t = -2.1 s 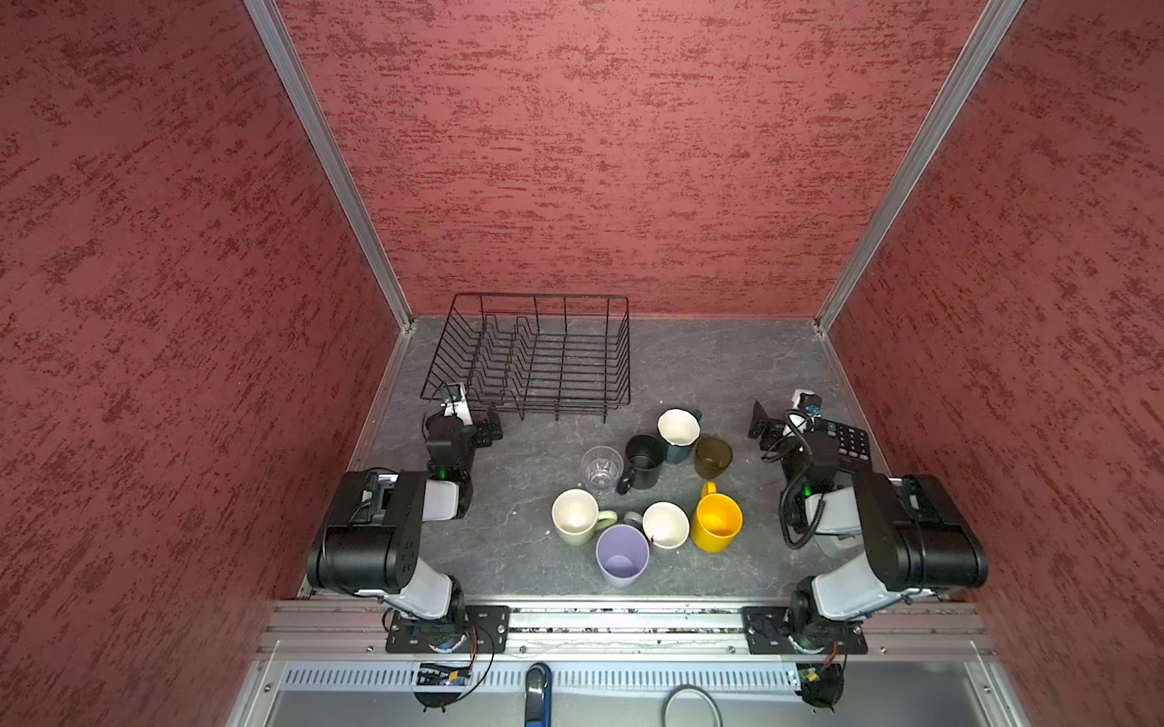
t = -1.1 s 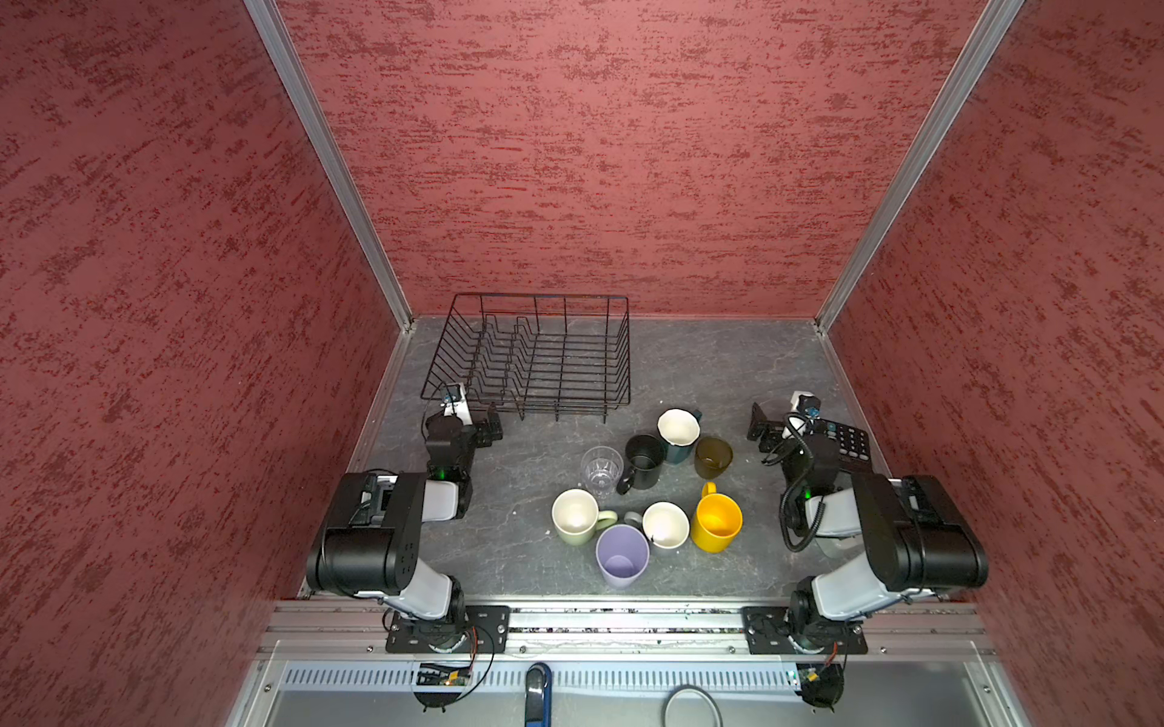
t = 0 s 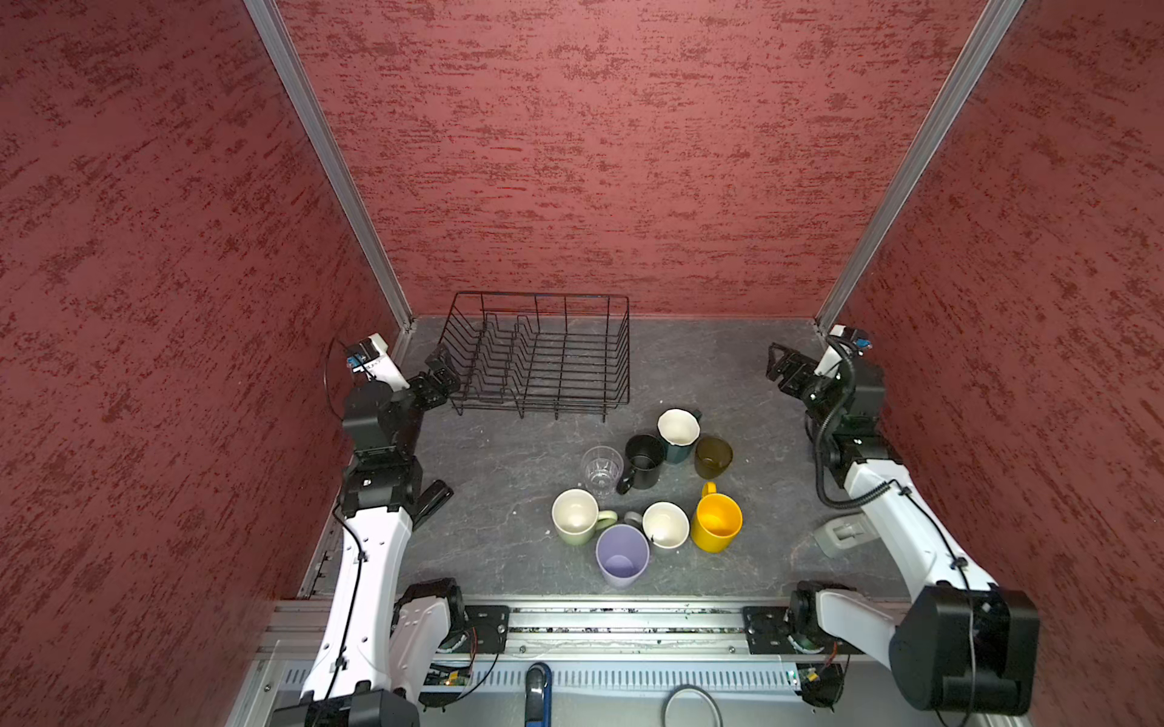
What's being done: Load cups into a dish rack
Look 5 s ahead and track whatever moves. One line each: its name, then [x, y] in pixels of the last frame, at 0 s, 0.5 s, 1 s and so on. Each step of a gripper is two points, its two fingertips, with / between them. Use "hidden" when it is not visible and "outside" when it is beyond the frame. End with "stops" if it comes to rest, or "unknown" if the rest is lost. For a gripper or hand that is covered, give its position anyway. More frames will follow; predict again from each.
teal mug with white interior: [678, 434] [678, 434] [678, 434] [678, 434] [678, 434] [677, 433] [679, 424] [680, 406] [663, 383] [646, 361] [636, 361]
robot's left gripper: [399, 366]/[445, 347] [423, 345]/[464, 329] [423, 328]/[463, 314] [420, 338]/[460, 324] [418, 339]/[459, 324] [418, 340]/[459, 326] [415, 342]/[455, 325] [432, 342]/[474, 337] [543, 343]/[576, 381] [592, 348]/[612, 397] [601, 343]/[618, 393]
robot's right gripper: [774, 345]/[807, 362] [735, 405]/[763, 414] [702, 424]/[724, 427] [698, 427]/[715, 429] [688, 427]/[702, 428] [685, 427]/[694, 427] [690, 425]/[695, 426] [704, 401]/[708, 401] [695, 371]/[698, 372] [661, 360]/[663, 361] [650, 369]/[651, 371]

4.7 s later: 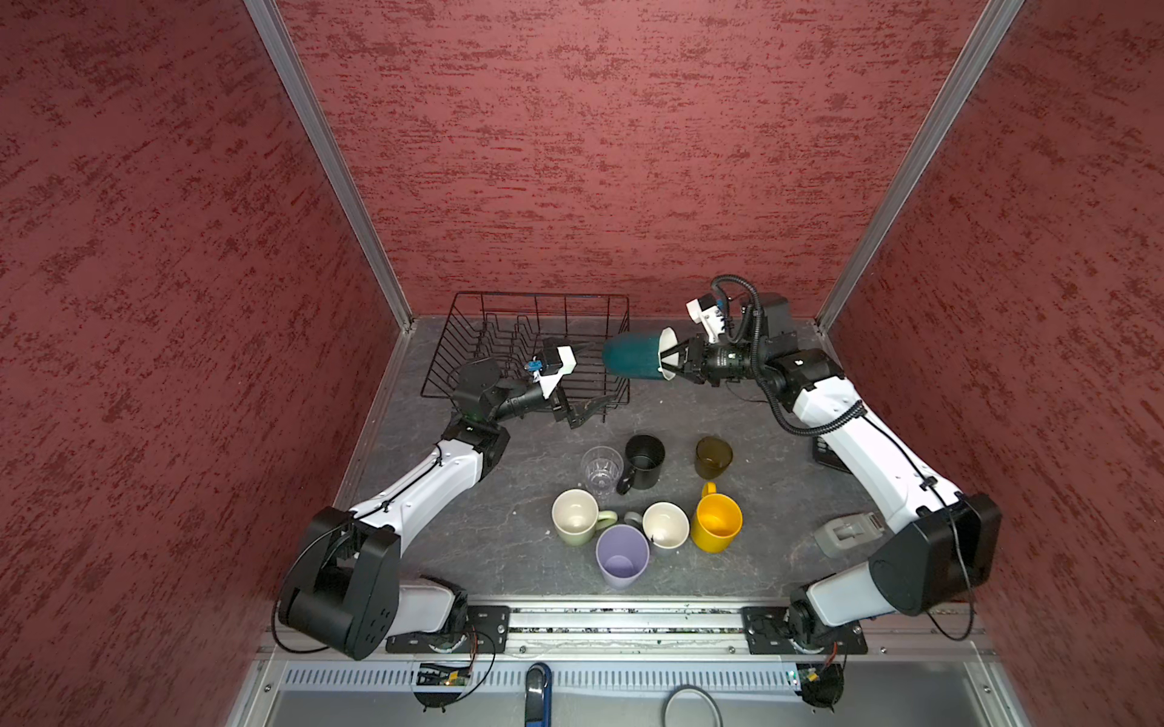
teal mug with white interior: [640, 354] [633, 365] [629, 363] [626, 366] [622, 369] [622, 369] [622, 369] [622, 369] [617, 362] [607, 340] [575, 305]
robot's left gripper: [595, 345]/[615, 395] [604, 337]/[622, 388] [612, 339]/[627, 389] [622, 341]/[634, 392] [625, 342]/[636, 394] [626, 345]/[635, 391] [627, 346]/[636, 390] [625, 346]/[634, 389] [616, 342]/[629, 382] [596, 326]/[617, 356] [558, 306]/[585, 312]
robot's right gripper: [656, 359]/[657, 360] [649, 371]/[650, 373] [644, 369]/[645, 370] [637, 374]/[638, 375] [634, 375]/[635, 377] [633, 375]/[634, 376] [633, 375]/[634, 377] [633, 373]/[635, 376] [633, 365]/[638, 373] [666, 344]/[676, 357] [698, 343]/[726, 359]

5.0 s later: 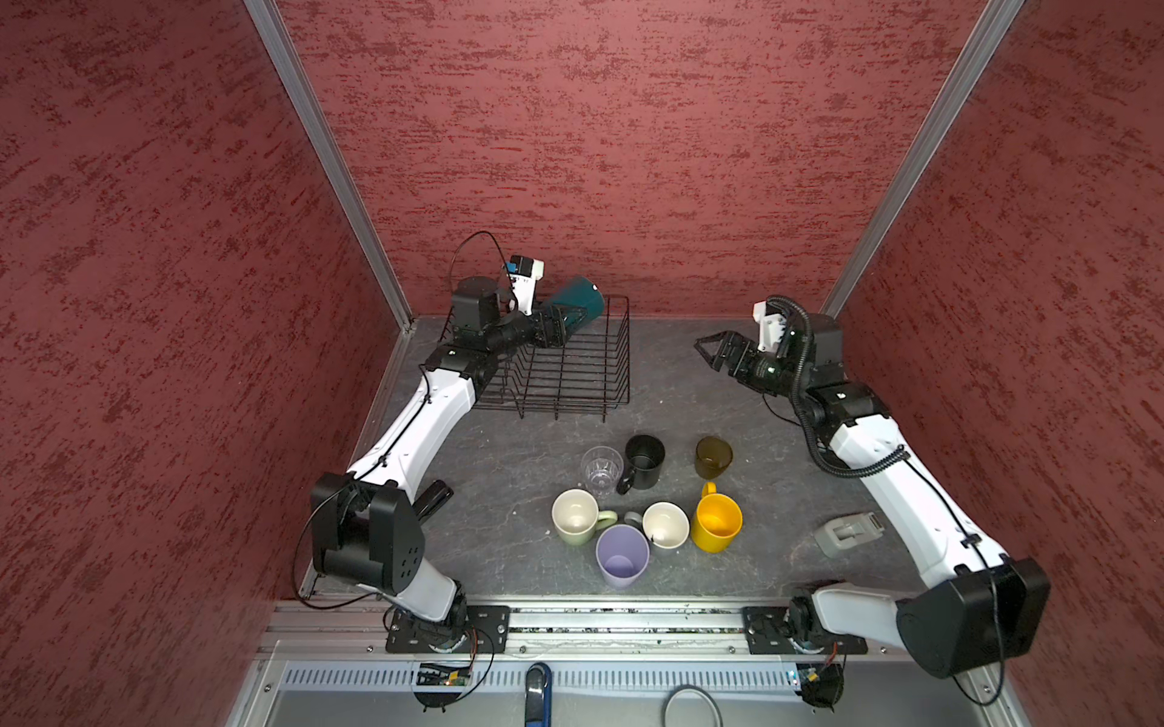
teal mug with white interior: [575, 305] [573, 314] [511, 309] [478, 327] [466, 345] [466, 351] [464, 356] [464, 356] [467, 367] stops
robot's left gripper: [558, 306]/[585, 312] [553, 313]/[582, 310] [493, 306]/[526, 300] [461, 325]/[496, 320] [447, 345]/[482, 340] [453, 346]/[488, 348] [449, 352]/[484, 359] [449, 351]/[484, 358] [454, 361]/[488, 366] stops
robot's right gripper: [698, 343]/[726, 359] [706, 346]/[739, 361] [708, 353]/[741, 366] [708, 362]/[741, 375] [705, 367]/[738, 381] [702, 369]/[735, 382] [698, 372]/[730, 384] stops

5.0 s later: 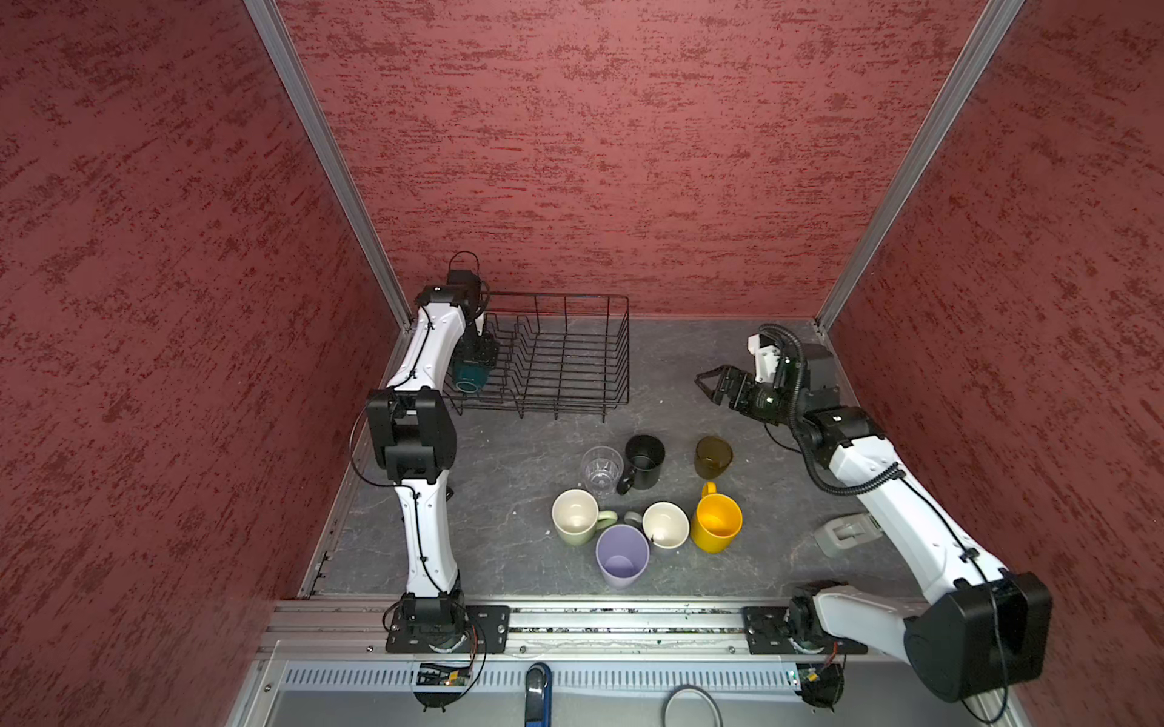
teal mug with white interior: [469, 371] [467, 373] [467, 374] [466, 374] [467, 364] [524, 347] [578, 346] [617, 366] [628, 378] [634, 386] [639, 390]
robot's left gripper: [454, 364]/[488, 368] [449, 369]/[489, 373] [448, 374]/[487, 378] [451, 374]/[487, 377] [452, 367]/[488, 369] [494, 350]/[529, 362] [567, 345]/[590, 373] [614, 362]/[628, 398] [622, 371]/[634, 408] [631, 375]/[641, 414] [634, 374]/[643, 414]
robot's right gripper: [697, 379]/[727, 392] [699, 377]/[729, 391] [700, 376]/[731, 389] [701, 377]/[731, 390] [700, 373]/[731, 386] [695, 356]/[720, 367] [677, 346]/[691, 354] [653, 345]/[668, 351] [647, 370]/[663, 373] [642, 382]/[655, 385] [645, 388]/[648, 389]

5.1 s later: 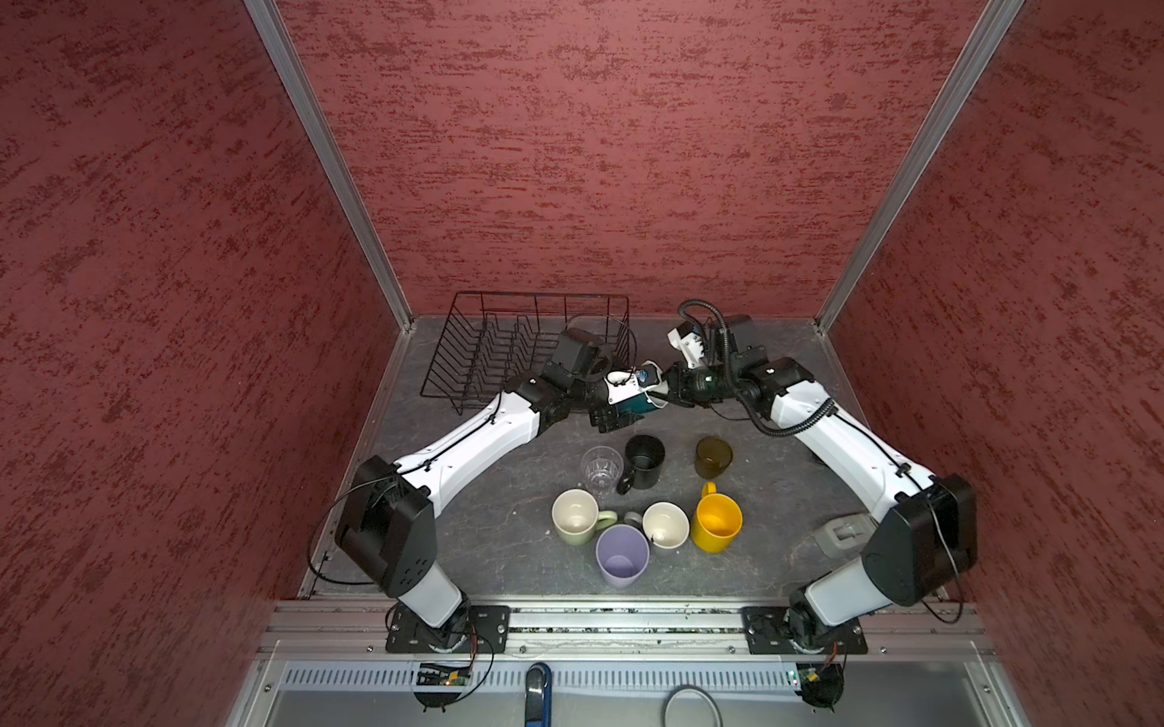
teal mug with white interior: [640, 391] [638, 393] [644, 381] [651, 370] [657, 358] [652, 364] [648, 369] stops
robot's left gripper: [634, 376]/[642, 416] [631, 372]/[642, 416] [625, 355]/[642, 405] [590, 339]/[617, 388] [601, 341]/[619, 391] [618, 335]/[629, 391] [635, 343]/[640, 399] [647, 348]/[649, 403] stops
robot's right gripper: [645, 391]/[648, 392] [643, 392]/[645, 393] [643, 386]/[645, 387] [670, 373]/[671, 374] [667, 364]/[667, 366] [665, 373]/[665, 375] [656, 377]/[655, 379] stops

